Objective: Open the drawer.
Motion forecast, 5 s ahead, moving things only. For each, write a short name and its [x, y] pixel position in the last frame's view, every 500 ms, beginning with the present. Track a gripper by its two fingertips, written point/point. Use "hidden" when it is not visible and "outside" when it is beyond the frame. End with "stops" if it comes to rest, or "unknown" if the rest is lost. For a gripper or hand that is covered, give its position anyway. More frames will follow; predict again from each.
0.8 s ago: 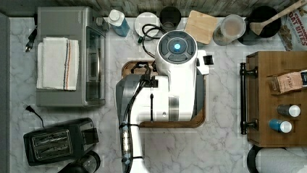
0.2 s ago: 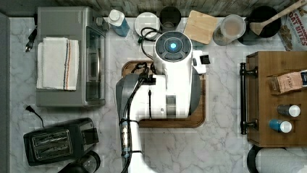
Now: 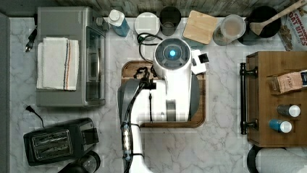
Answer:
gripper: [184, 85]/[163, 74] [194, 90]/[171, 89] [233, 93]/[210, 92] [260, 96]/[236, 92] [253, 93]/[230, 92] [245, 98]/[224, 98] [247, 97]/[226, 97] [248, 99]/[227, 98] [251, 95]/[230, 94] [252, 96]/[231, 94] [247, 98]/[227, 96]

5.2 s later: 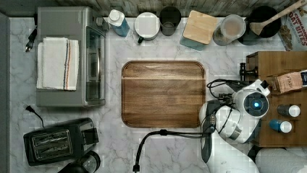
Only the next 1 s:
wooden drawer with black handle: [270, 98] [268, 98] [258, 98]
gripper: [246, 98]/[226, 96] [246, 99]/[226, 96] [233, 98]/[214, 93]

